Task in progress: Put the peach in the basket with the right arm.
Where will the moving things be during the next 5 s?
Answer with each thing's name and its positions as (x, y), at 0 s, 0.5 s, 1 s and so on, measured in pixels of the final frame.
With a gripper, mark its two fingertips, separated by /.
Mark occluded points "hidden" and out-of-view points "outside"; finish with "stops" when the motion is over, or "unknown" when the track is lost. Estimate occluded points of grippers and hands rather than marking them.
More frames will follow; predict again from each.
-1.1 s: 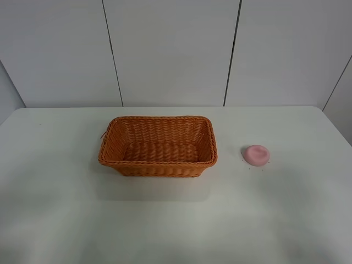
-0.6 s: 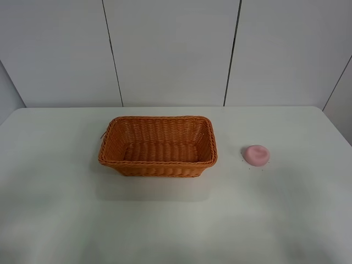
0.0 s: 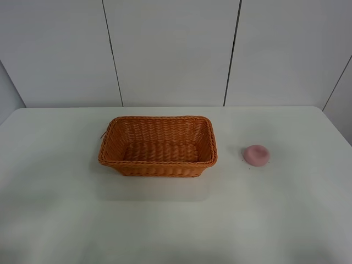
pink peach: (257, 155) (257, 155) (257, 155) (257, 155) (257, 155) (258, 156) (259, 138) (242, 104) (199, 105) (159, 127) (157, 145)
black robot gripper: outside outside (251, 133)/(286, 131) (251, 134)/(285, 131) (245, 154)/(277, 152) (251, 160)/(269, 155) (257, 141)/(267, 135) (240, 108)/(250, 102) (197, 109)/(206, 103) (159, 129)/(166, 123) (152, 142)/(168, 132)

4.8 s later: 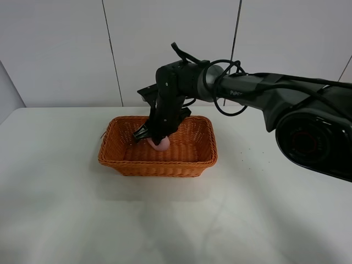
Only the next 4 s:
pink peach: (158, 141) (155, 149) stops
black robot gripper: (157, 145)/(163, 139) (147, 139)/(173, 125) (163, 113)/(196, 102) (216, 93)/(249, 90) (243, 90)/(277, 89) (263, 94)/(301, 94) (300, 124)/(351, 123) outside outside

